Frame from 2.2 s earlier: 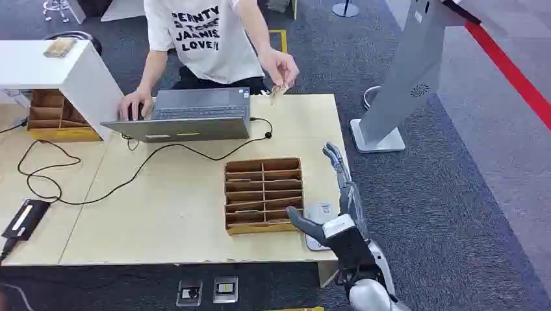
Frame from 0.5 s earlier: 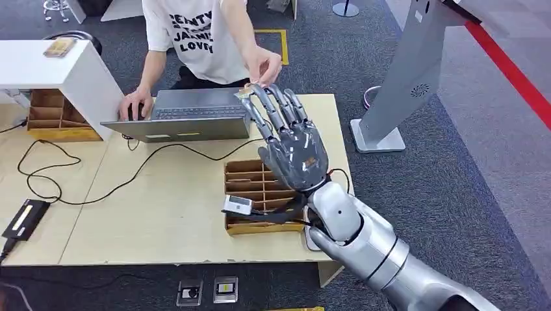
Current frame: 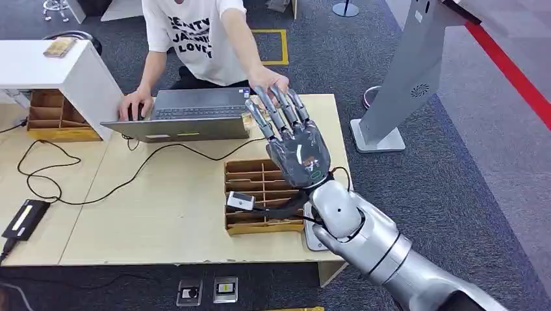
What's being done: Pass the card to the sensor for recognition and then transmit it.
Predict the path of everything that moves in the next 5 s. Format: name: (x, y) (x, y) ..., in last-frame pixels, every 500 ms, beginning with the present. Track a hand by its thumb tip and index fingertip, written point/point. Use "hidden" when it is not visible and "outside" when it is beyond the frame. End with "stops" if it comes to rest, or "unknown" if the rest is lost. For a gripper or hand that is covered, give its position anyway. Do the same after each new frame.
gold printed card: (253, 117) (268, 132) (285, 131) (284, 132) (285, 129) (298, 120) (339, 115) (349, 149) (344, 173) (332, 197) (328, 205)
robot hand: (269, 148)/(248, 101) (279, 143)/(257, 104) (285, 137)/(275, 127) (285, 137)/(275, 127) (288, 132)/(280, 123) (303, 122)/(297, 114) (350, 117)/(350, 106) (356, 151)/(354, 138) (349, 177)/(347, 164) (336, 200)/(330, 188) (330, 207)/(324, 195)
human hand on the left: (145, 116)/(135, 119) (145, 116)/(135, 119) (145, 116)/(135, 119) (145, 116)/(135, 119) (154, 107)/(143, 109) (171, 83)/(164, 84) (186, 64)/(181, 67) (189, 65)/(183, 70) (186, 51)/(181, 58) (184, 40)/(182, 48) (192, 55)/(186, 65)
human hand on the right: (258, 105)/(269, 107) (272, 119)/(283, 119) (288, 114)/(302, 116) (288, 117)/(300, 121) (292, 117)/(302, 122) (291, 119)/(302, 124) (291, 121)/(302, 124) (291, 123)/(300, 127) (293, 125)/(302, 128) stops

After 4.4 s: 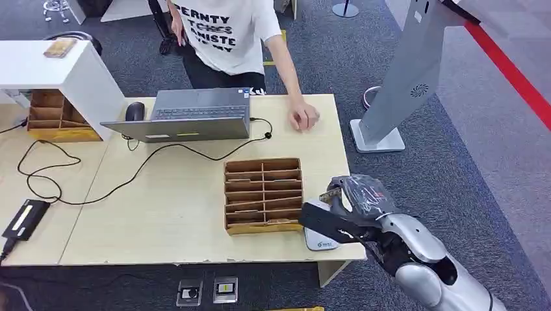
gold printed card: (333, 195) (329, 204) (325, 212) (327, 220) (331, 226) (332, 227) (330, 226) (328, 222) (327, 221) (333, 215) (345, 197)
robot hand: (337, 198)/(331, 186) (331, 206)/(325, 194) (326, 213)/(319, 201) (328, 219)/(320, 203) (332, 222)/(325, 205) (333, 223)/(325, 206) (332, 222)/(324, 204) (330, 219)/(323, 202) (330, 218)/(323, 200) (337, 212)/(332, 194) (351, 196)/(348, 180)
human hand on the left: (182, 37)/(181, 45) (190, 52)/(185, 61) (198, 68)/(189, 78) (209, 77)/(201, 87) (213, 81)/(208, 88) (212, 81)/(208, 88) (212, 83)/(208, 89) (212, 83)/(208, 89) (212, 83)/(208, 89) (214, 83)/(208, 89) (217, 80)/(208, 89)

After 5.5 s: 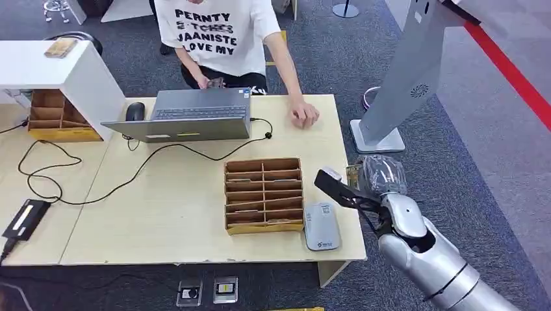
gold printed card: (356, 177) (339, 157) (321, 133) (306, 92) (304, 57) (315, 46) (332, 52) (350, 57) (354, 67) (335, 85) (306, 105)
robot hand: (362, 176)/(360, 162) (348, 155)/(343, 144) (333, 129)/(325, 121) (319, 86)/(311, 75) (317, 50)/(311, 36) (326, 40)/(322, 22) (341, 46)/(340, 27) (358, 53)/(358, 34) (365, 64)/(372, 25) (348, 82)/(363, 28) (318, 105)/(341, 44)
human hand on the left: (209, 82)/(205, 89) (189, 79)/(183, 87) (177, 72)/(171, 82) (189, 61)/(184, 70) (190, 61)/(186, 70) (190, 66)/(187, 75) (194, 65)/(191, 78) (191, 57)/(190, 72) (190, 54)/(189, 69) (191, 58)/(187, 72) (191, 63)/(184, 74)
human hand on the right: (294, 123)/(302, 126) (290, 123)/(298, 127) (270, 104)/(275, 110) (214, 63)/(210, 72) (191, 59)/(184, 66) (212, 51)/(206, 57) (290, 52)/(290, 61) (342, 63)/(346, 74) (351, 67)/(356, 76) (335, 79)/(341, 86) (305, 97)/(312, 102)

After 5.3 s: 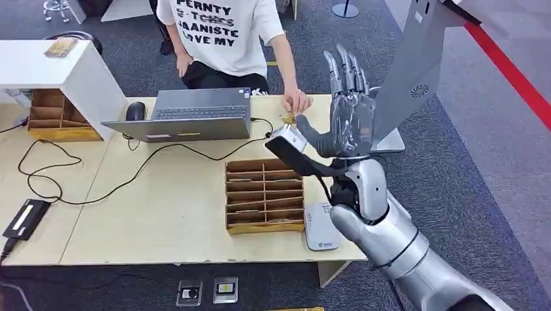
robot hand: (300, 119)/(327, 53) (307, 155)/(350, 94) (308, 184)/(357, 125) (296, 198)/(321, 156) (280, 212)/(282, 195) (270, 225)/(271, 215) (266, 231)/(265, 217) (265, 239)/(263, 215) (271, 243)/(269, 215) stops
human hand on the left: (190, 65)/(182, 76) (188, 69)/(181, 78) (191, 70)/(185, 78) (194, 69)/(188, 77) (189, 69)/(184, 77) (189, 65)/(185, 74) (191, 60)/(189, 69) (209, 42)/(212, 52) (210, 34)/(213, 45) (211, 32)/(215, 42) (214, 31)/(220, 39)
human hand on the right: (287, 107)/(295, 113) (250, 94)/(255, 99) (220, 78)/(218, 83) (200, 65)/(194, 72) (191, 59)/(186, 69) (190, 62)/(185, 71) (190, 74)/(186, 83) outside outside outside outside

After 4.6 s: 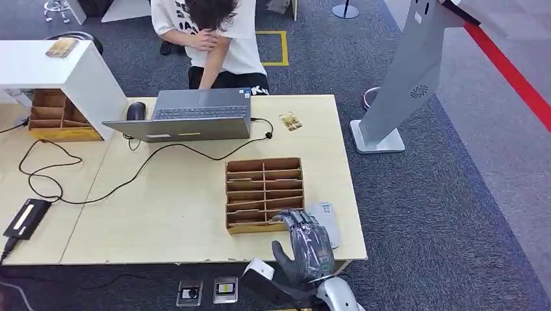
yellow printed card: (247, 213) (247, 213) (247, 213) (247, 213) (247, 213) (251, 212) (252, 208) (253, 204) stops
robot hand: (275, 243)/(272, 218) (272, 244)/(269, 216) (257, 240)/(253, 212) (247, 236)/(242, 209) (250, 236)/(244, 212) (260, 236)/(255, 214) (268, 234)/(263, 214) (275, 233)/(270, 214) (280, 232)/(275, 213) (284, 231)/(279, 213) (289, 230)/(285, 217)
human hand on the left: (212, 32)/(216, 41) (215, 32)/(221, 40) (222, 38)/(233, 47) (242, 47)/(251, 55) (242, 52)/(251, 59) (241, 52)/(250, 60) (209, 63)/(210, 70) (168, 76)/(161, 81) (149, 98)/(138, 102) (147, 114)/(134, 119) (147, 115)/(134, 119)

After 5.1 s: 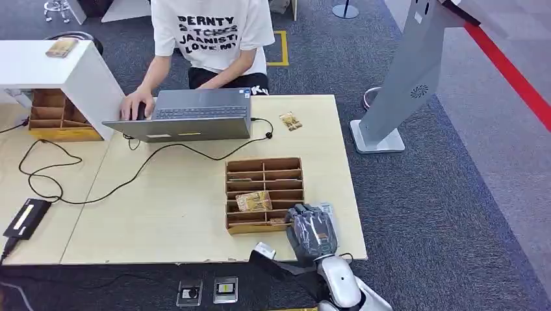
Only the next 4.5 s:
orange printed card: (282, 222) (284, 223) (289, 214) (297, 197) (335, 171) (363, 158) (358, 145) (321, 110) (247, 70) (253, 56)
robot hand: (290, 229)/(287, 217) (292, 228)/(289, 220) (297, 220)/(296, 212) (306, 206)/(306, 197) (346, 184)/(346, 176) (377, 177)/(380, 168) (371, 164)/(374, 156) (335, 126)/(338, 116) (270, 85)/(267, 75) (267, 64)/(265, 53)
human hand on the right: (200, 88)/(195, 94) (200, 88)/(195, 94) (200, 62)/(191, 66) (201, 20)/(185, 19) (203, 2)/(183, 1) (202, 4)/(183, 3) (217, 27)/(205, 29) (257, 89)/(260, 113) (247, 84)/(241, 106) (251, 51)/(241, 68)

